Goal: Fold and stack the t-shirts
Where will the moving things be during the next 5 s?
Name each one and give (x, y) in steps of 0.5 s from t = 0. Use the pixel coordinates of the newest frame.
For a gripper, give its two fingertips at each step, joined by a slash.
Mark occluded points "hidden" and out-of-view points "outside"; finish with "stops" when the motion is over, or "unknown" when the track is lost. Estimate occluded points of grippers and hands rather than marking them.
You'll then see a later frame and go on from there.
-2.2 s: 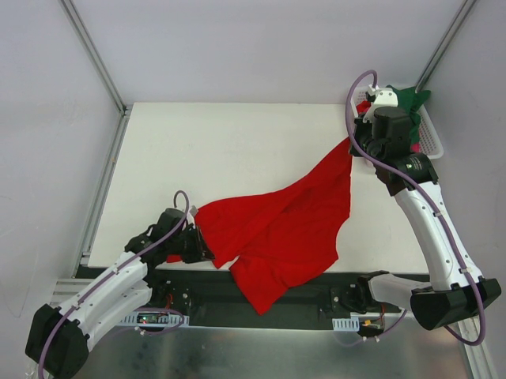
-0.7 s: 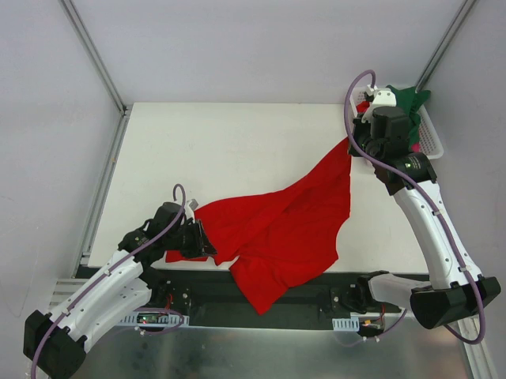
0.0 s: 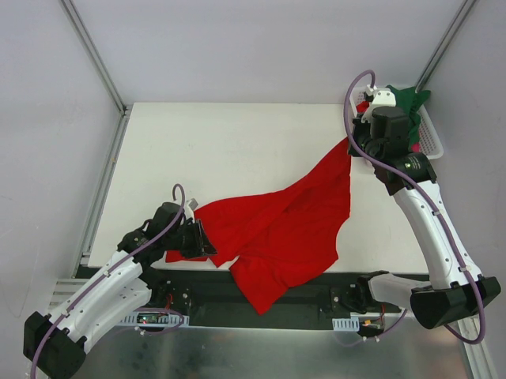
red t-shirt: (278, 231) (278, 231) (278, 231) (278, 231) (278, 231) (278, 231) (278, 228) (278, 225) (294, 205) (271, 236) (264, 204)
robot's left gripper: (214, 252)/(216, 251) (208, 248)/(212, 247) (205, 252)/(209, 251) (208, 252)/(211, 251) (209, 254)/(212, 254) (211, 254)/(211, 254) (216, 234)/(216, 234) (204, 188)/(204, 188) (116, 149)/(116, 149) (25, 205)/(25, 205) (156, 138)/(156, 138)
robot's right gripper: (351, 138)/(351, 138) (350, 138)/(350, 138) (350, 138)/(350, 138) (350, 138)/(350, 138) (350, 139)/(350, 139) (350, 139)/(350, 139) (350, 139)/(350, 139) (361, 134)/(361, 134) (482, 126)/(482, 126) outside (392, 98)/(392, 98)

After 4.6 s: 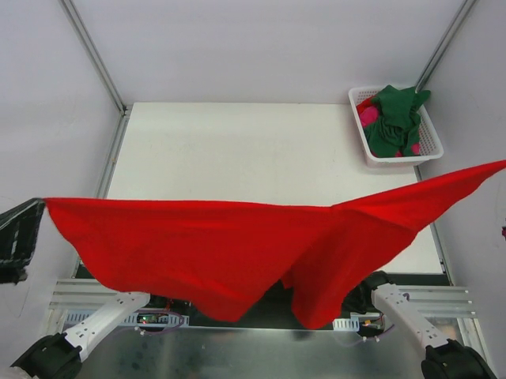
red t-shirt: (263, 245) (264, 193) (275, 203) (284, 261) (272, 241) (270, 233) (263, 210) (262, 199) (263, 195) stops
robot's left gripper: (42, 194)/(42, 194) (161, 133)/(161, 133) (22, 214)/(22, 214) (87, 154)/(87, 154) (211, 148)/(211, 148) (194, 141)/(194, 141) (177, 123)/(177, 123) (180, 118)/(180, 118) (178, 116)/(180, 117) (158, 113)/(183, 117) (181, 129)/(203, 132)
robot's right gripper: outside (382, 100)/(382, 100) outside (480, 110)/(480, 110) (347, 128)/(347, 128) (343, 123)/(343, 123) (349, 107)/(349, 107) (347, 96)/(347, 96) (342, 94)/(345, 94) (332, 97)/(356, 97) (322, 119)/(334, 119)

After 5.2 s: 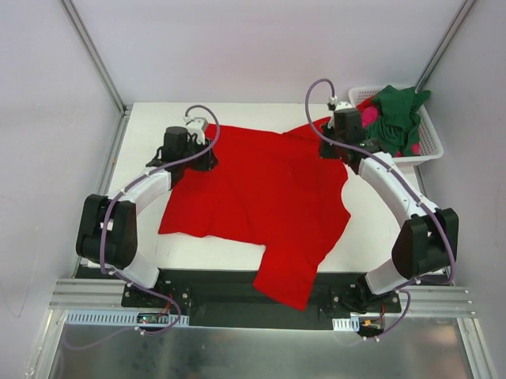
red t-shirt: (263, 194) (263, 194) (263, 194) (263, 194) (263, 194) (263, 194) (263, 193) (262, 191) (261, 182) (262, 176) (262, 175)
robot's left gripper: (212, 159)/(216, 160) (221, 170)/(221, 170) (218, 168)/(218, 168) (216, 161)/(216, 161) (214, 161)/(214, 161) (211, 155)/(211, 155) (217, 169)/(217, 169) (220, 176)/(220, 176) (218, 165)/(218, 165) (210, 164)/(210, 164) (209, 164)/(209, 164)
robot's right gripper: (319, 150)/(319, 150) (306, 184)/(306, 184) (302, 170)/(302, 170) (305, 166)/(305, 166) (310, 160)/(310, 160) (316, 149)/(316, 149) (305, 186)/(305, 186) (298, 184)/(298, 184) (297, 176)/(297, 176) (310, 166)/(310, 166) (314, 163)/(314, 163)

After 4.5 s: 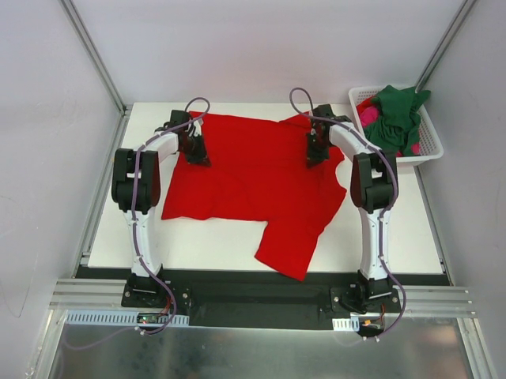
robot's left gripper: (210, 164)/(210, 164) (210, 164)/(210, 164) (198, 147)/(205, 146) (188, 199)/(208, 190) (182, 206)/(202, 196) stops
robot's right gripper: (310, 166)/(310, 166) (313, 162)/(313, 162) (318, 145)/(327, 145) (310, 205)/(334, 209) (302, 247)/(326, 249) (295, 266)/(322, 267) (289, 261)/(310, 263) (289, 265)/(307, 267) (289, 267)/(305, 268) (295, 276)/(311, 277) (297, 275)/(313, 276)

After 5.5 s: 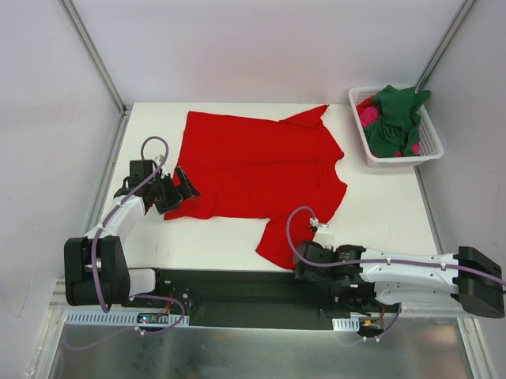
robot's right gripper: (296, 271)/(312, 273) (300, 273)/(307, 273) (300, 273)/(306, 273) (298, 271)/(310, 272) (301, 270)/(308, 270) (301, 270)/(308, 270) (304, 268)/(311, 269) (305, 266)/(313, 266) (304, 266)/(311, 267) stops

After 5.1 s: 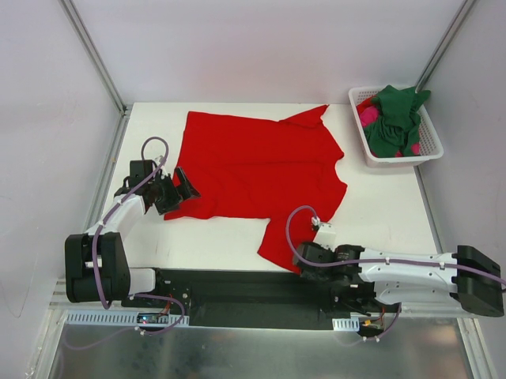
robot's left gripper: (180, 205)/(199, 194) (180, 205)/(199, 194) (180, 205)/(199, 194) (179, 206)/(199, 195) (158, 205)/(181, 194) (156, 215)/(178, 205) (163, 218)/(176, 211) (162, 220)/(174, 214) (162, 219)/(170, 215) (165, 214)/(167, 213) (169, 212)/(169, 212)
robot's right gripper: (301, 269)/(309, 270) (301, 269)/(309, 270) (301, 272)/(305, 273) (305, 274)/(305, 274) (305, 274)/(305, 274) (307, 273)/(307, 273) (308, 268)/(308, 268) (309, 266)/(309, 266) (310, 265)/(310, 265) (312, 264)/(313, 264) (314, 264)/(314, 264)

